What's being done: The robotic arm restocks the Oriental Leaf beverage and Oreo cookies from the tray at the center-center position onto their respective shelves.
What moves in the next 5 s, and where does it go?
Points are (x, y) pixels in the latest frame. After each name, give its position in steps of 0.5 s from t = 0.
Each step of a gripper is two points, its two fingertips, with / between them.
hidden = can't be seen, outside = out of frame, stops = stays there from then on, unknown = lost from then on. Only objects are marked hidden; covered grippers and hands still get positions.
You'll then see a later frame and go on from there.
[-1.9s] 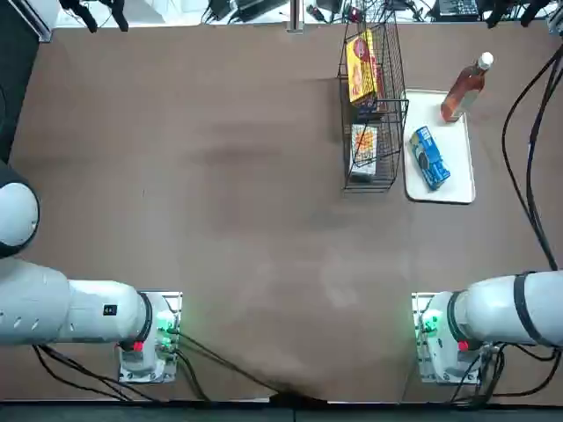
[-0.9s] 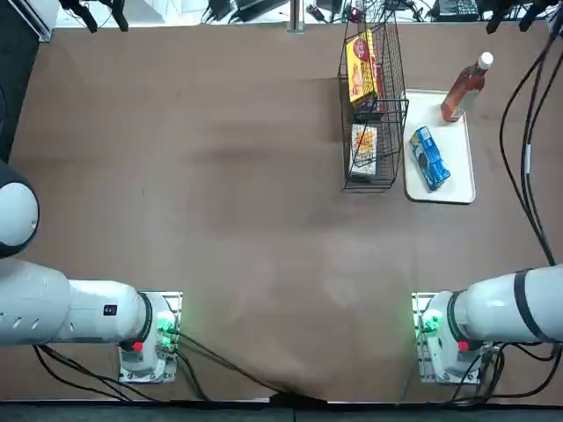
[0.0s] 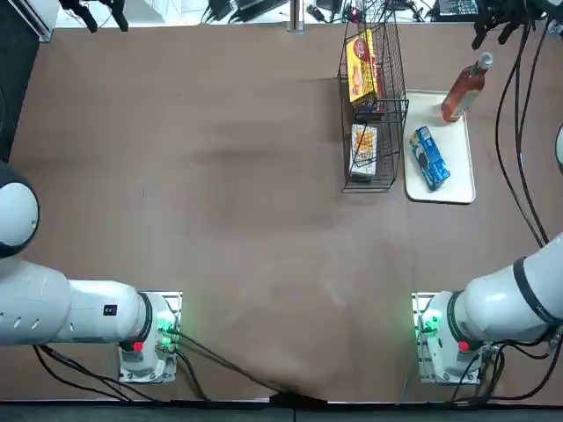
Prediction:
amber tea bottle: (464, 91) (464, 91) (464, 91) (464, 91) (464, 91) (464, 91) (463, 86) (466, 66) (454, 51) (429, 56) (427, 62)
right gripper: (475, 47)/(501, 42) (474, 55)/(499, 49) (470, 62)/(495, 58) (467, 68)/(490, 65) (466, 72)/(487, 69) (467, 73)/(485, 71) (468, 67)/(484, 66) (473, 44)/(491, 44) (467, 21)/(486, 28) (449, 26)/(464, 37) (448, 31)/(462, 44)

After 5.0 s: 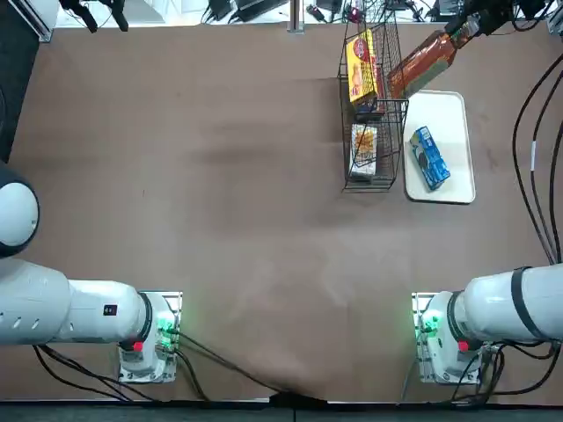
amber tea bottle: (427, 62) (416, 75) (405, 84) (395, 91) (386, 97) (380, 102) stops
right gripper: (448, 31)/(462, 44) (441, 43)/(457, 55) (430, 53)/(449, 64) (418, 63)/(436, 74) (404, 73)/(421, 84) (397, 79)/(415, 90) (394, 80)/(412, 90) (394, 73)/(412, 91) (398, 70)/(415, 88) (407, 69)/(423, 86) (425, 59)/(438, 77)

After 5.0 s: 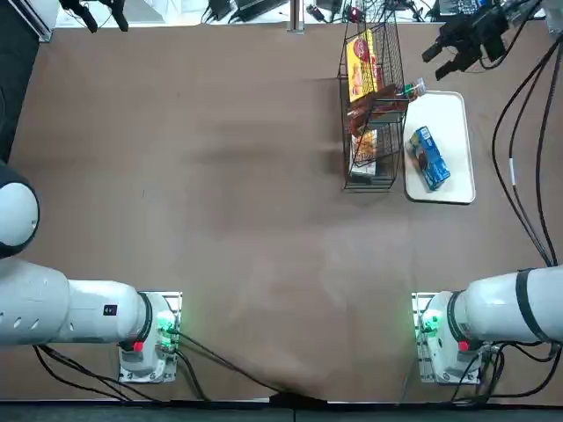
right gripper: (425, 59)/(438, 77) (446, 73)/(464, 84) (455, 98)/(476, 102) (447, 116)/(469, 116) (428, 130)/(448, 127) (423, 138)/(442, 134) (420, 147)/(439, 142) (418, 156)/(438, 151) (420, 162)/(440, 155) (422, 165)/(441, 157) (423, 165)/(442, 157)

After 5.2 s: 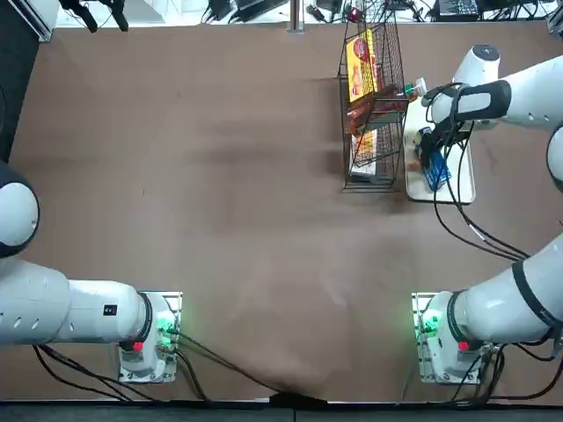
blue Oreo box: (431, 158) (436, 152) (457, 119) (463, 83) (468, 47) (473, 11) (448, 17) (422, 23) (397, 30) (389, 32) (382, 34)
right gripper: (423, 165)/(442, 157) (428, 158)/(447, 150) (449, 126)/(467, 117) outside outside outside outside outside (386, 25)/(414, 18) (384, 20)/(412, 20) (382, 15)/(409, 22)

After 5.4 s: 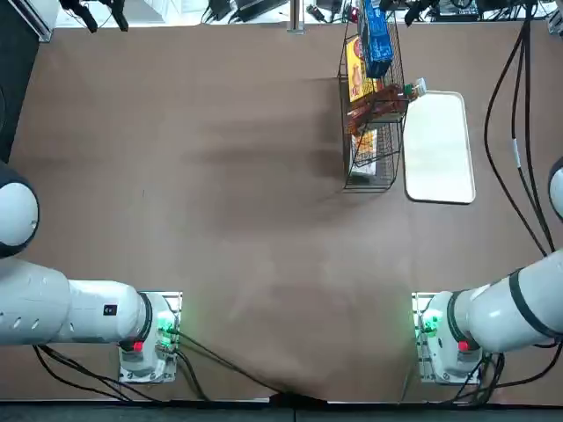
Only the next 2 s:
right gripper: (381, 11)/(407, 24) outside outside (467, 11)/(501, 14) (480, 30)/(513, 32)

